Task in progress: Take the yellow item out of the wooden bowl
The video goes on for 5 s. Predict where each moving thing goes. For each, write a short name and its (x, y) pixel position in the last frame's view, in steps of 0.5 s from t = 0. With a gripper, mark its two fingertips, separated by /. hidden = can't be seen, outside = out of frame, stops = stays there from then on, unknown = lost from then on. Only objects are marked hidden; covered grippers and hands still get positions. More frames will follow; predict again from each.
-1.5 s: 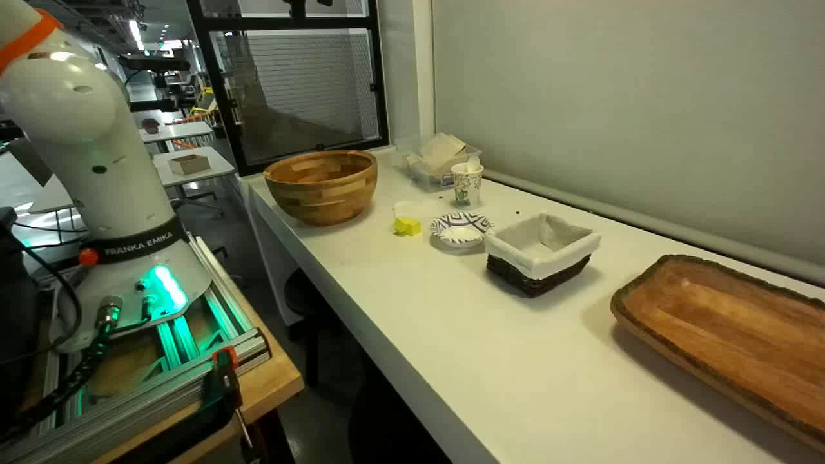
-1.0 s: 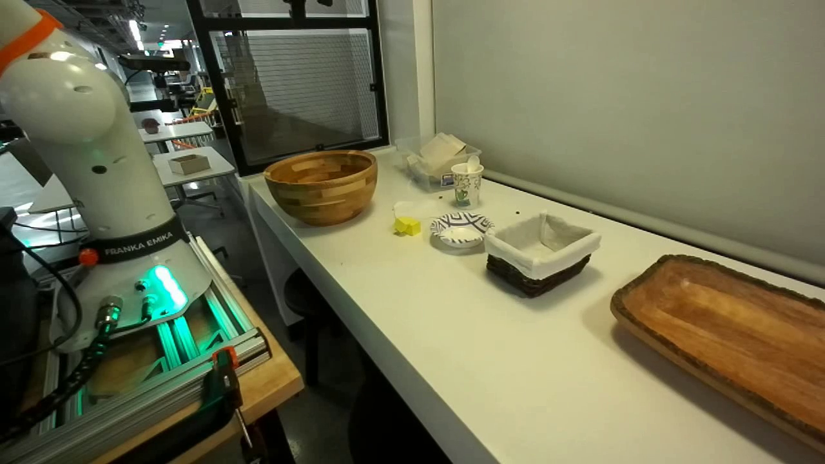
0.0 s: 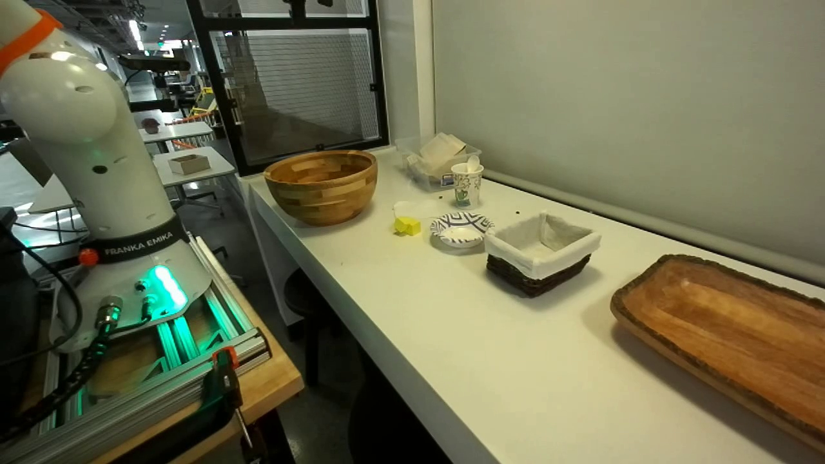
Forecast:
black two-finger gripper: (300, 17)/(327, 13) (300, 51)/(332, 48) (299, 85)/(336, 82) (296, 116)/(331, 121) (297, 127)/(330, 132) (299, 133)/(331, 136) (302, 145)/(332, 146) (305, 165)/(335, 166) (301, 178)/(331, 180) stops

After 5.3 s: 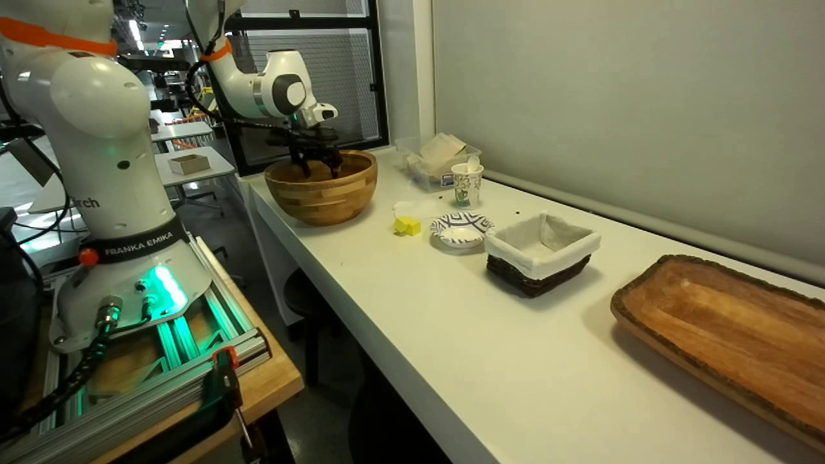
small yellow item: hidden hidden hidden hidden (326, 174) (340, 167) (363, 156) (386, 145) (391, 171) (394, 195) (401, 213)
black two-finger gripper: (308, 177)/(335, 178) (311, 186)/(338, 188) (313, 197)/(335, 198) (318, 188)/(333, 190) (323, 179)/(331, 181) (339, 168)/(344, 171) (362, 156)/(368, 159) (386, 144)/(391, 148) (390, 170)/(395, 174) (394, 195)/(399, 199) (401, 212)/(406, 216)

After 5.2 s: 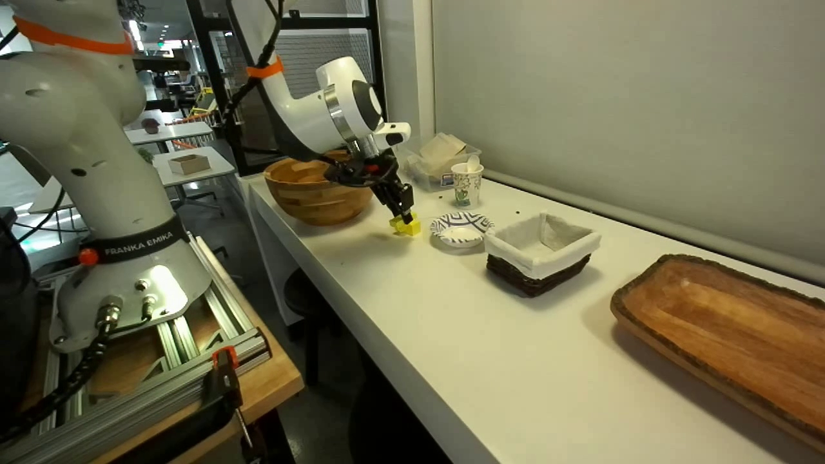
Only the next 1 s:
small yellow item: (404, 220) (409, 234) (409, 238)

